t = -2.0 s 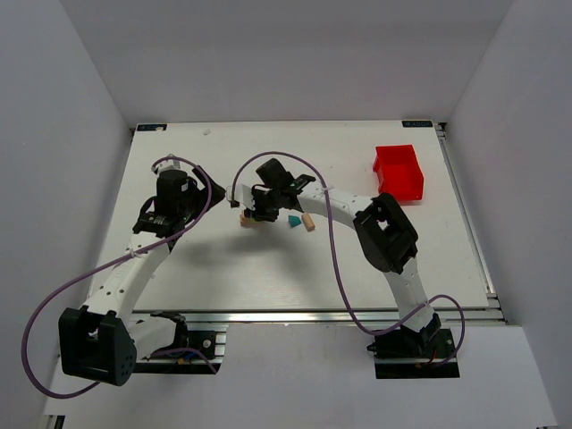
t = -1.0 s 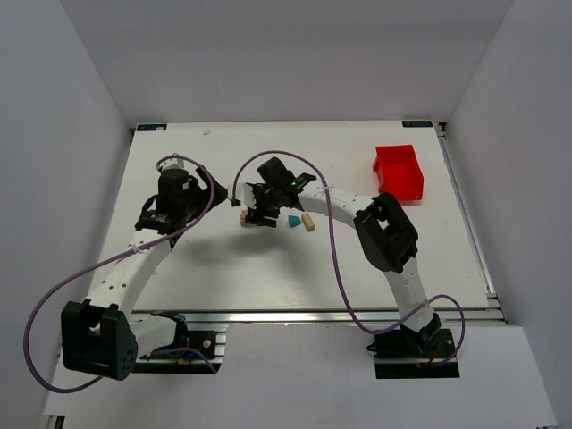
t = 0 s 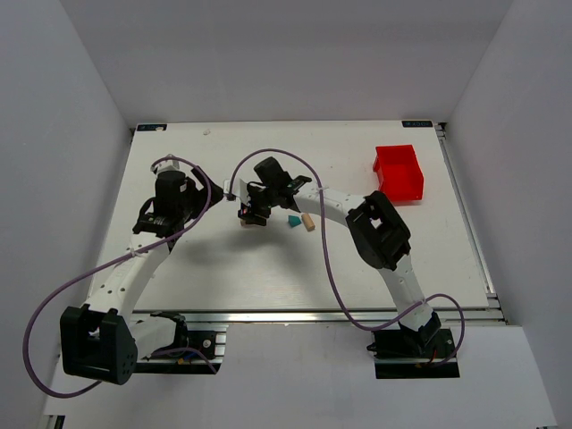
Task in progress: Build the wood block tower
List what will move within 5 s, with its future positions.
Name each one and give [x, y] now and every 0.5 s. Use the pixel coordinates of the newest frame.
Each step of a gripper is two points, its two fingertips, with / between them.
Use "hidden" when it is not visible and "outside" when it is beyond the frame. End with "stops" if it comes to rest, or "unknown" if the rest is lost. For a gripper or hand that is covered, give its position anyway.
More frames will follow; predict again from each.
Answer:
robot's left gripper: [200, 205]/[222, 190] [200, 205]/[222, 191] [200, 206]/[223, 191] [201, 206]/[223, 192] [201, 207]/[224, 193] [202, 207]/[225, 193] [217, 198]/[221, 195] [228, 206]/[228, 206] [235, 208]/[235, 208] stops
robot's right gripper: [245, 223]/[245, 206] [244, 220]/[244, 210] [244, 219]/[244, 211] [245, 218]/[245, 210] [247, 220]/[246, 209] [248, 226]/[246, 205] [251, 212]/[255, 192] [274, 211]/[274, 211] [265, 213]/[265, 213] stops

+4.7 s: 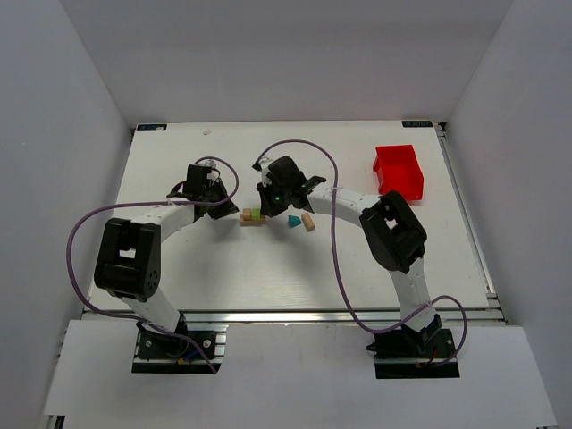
wooden cylinder: [308, 222] [308, 222] [308, 222] [308, 222] [308, 222] [308, 222] [308, 222] [308, 222] [298, 217] [287, 212] [285, 213]
robot's left gripper: [238, 209]/[238, 209] [239, 209]/[239, 209] [241, 209]/[241, 209] [241, 210]/[241, 210] [213, 206]/[234, 193] [203, 196]/[226, 181] [202, 199]/[226, 185] [203, 200]/[227, 186] [238, 192]/[256, 187] [267, 205]/[280, 205] [278, 209]/[283, 208]
robot's right gripper: [262, 212]/[262, 212] [261, 212]/[261, 212] [262, 210]/[262, 210] [263, 212]/[263, 212] [273, 200]/[277, 198] [299, 217]/[315, 208] [300, 215]/[311, 209] [306, 227]/[310, 225] [301, 227]/[305, 222] [283, 217]/[285, 211] [279, 216]/[280, 209]

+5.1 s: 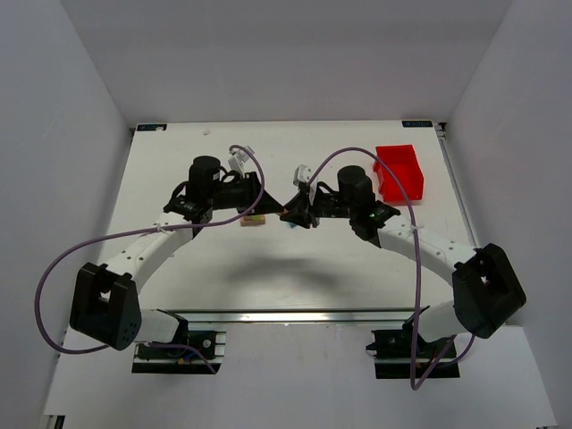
wooden cylinder: [285, 213] [264, 192] [249, 192] [248, 205] stops
robot's left gripper: [279, 209]/[284, 208] [268, 180]/[275, 180] [242, 199]/[250, 198] [243, 199]/[251, 198] [245, 200]/[253, 200] [246, 204]/[253, 204] [245, 204]/[253, 203] [245, 204]/[253, 203] [246, 205]/[254, 204] [246, 205]/[256, 205] [239, 205]/[261, 204]
robot's right gripper: [279, 216]/[280, 209] [280, 216]/[290, 190] [319, 201]/[342, 185] [325, 198]/[350, 184] [325, 197]/[350, 184] [325, 197]/[350, 184] [325, 198]/[350, 185] [325, 198]/[349, 185] [325, 199]/[350, 185] [324, 199]/[349, 185] [322, 203]/[345, 188]

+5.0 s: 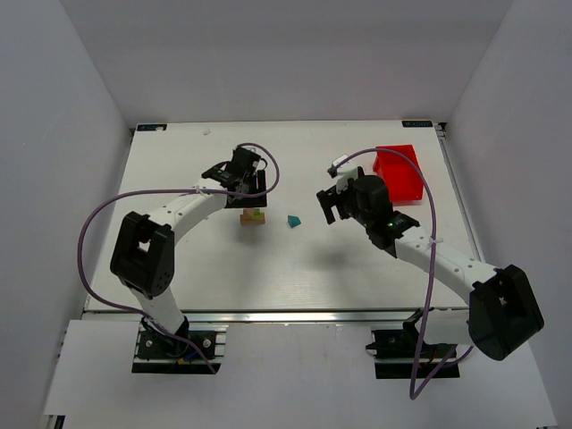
teal triangular block: [294, 221] [294, 221] hidden hidden hidden [288, 203] [282, 207] hidden [320, 210] hidden hidden
robot's left gripper: [239, 205]/[261, 204] [227, 190]/[256, 186] [206, 205]/[235, 195] [203, 211]/[232, 201] [205, 209]/[235, 200] [246, 200]/[271, 205] [261, 203]/[281, 215] [269, 204]/[287, 219] [257, 206]/[281, 216] [235, 212]/[263, 213] [231, 212]/[260, 212]
robot's right gripper: [322, 203]/[345, 188] [315, 207]/[336, 190] [293, 222]/[309, 210] [287, 220]/[297, 213] [290, 216]/[292, 215] [293, 198]/[294, 198] [286, 206]/[286, 206] [288, 204]/[288, 204] [308, 224]/[326, 219] [309, 202]/[332, 193] [315, 210]/[324, 207]

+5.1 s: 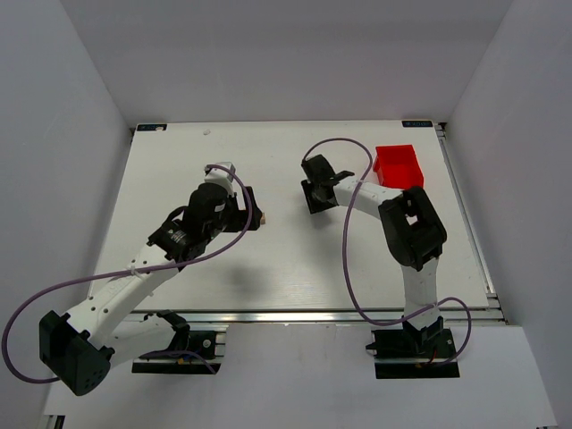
teal triangular block: hidden [316, 209] [307, 196] [299, 195] [295, 195] [293, 192] [289, 164] hidden hidden hidden hidden
robot's left gripper: [231, 212]/[260, 212] [232, 212]/[261, 213] [258, 209]/[283, 211] [278, 196]/[298, 193] [284, 193]/[297, 190] [290, 195]/[297, 194] [285, 178]/[293, 178] [287, 127]/[294, 135] [268, 184]/[270, 193] [256, 205]/[257, 213] [246, 200]/[247, 208]
robot's right gripper: [314, 209]/[323, 206] [315, 205]/[318, 205] [306, 201]/[309, 199] [294, 204]/[296, 202] [292, 202]/[293, 200] [292, 200]/[294, 199] [287, 211]/[303, 190] [316, 200]/[339, 184] [335, 206]/[360, 192] [336, 211]/[360, 198] [333, 207]/[358, 194]

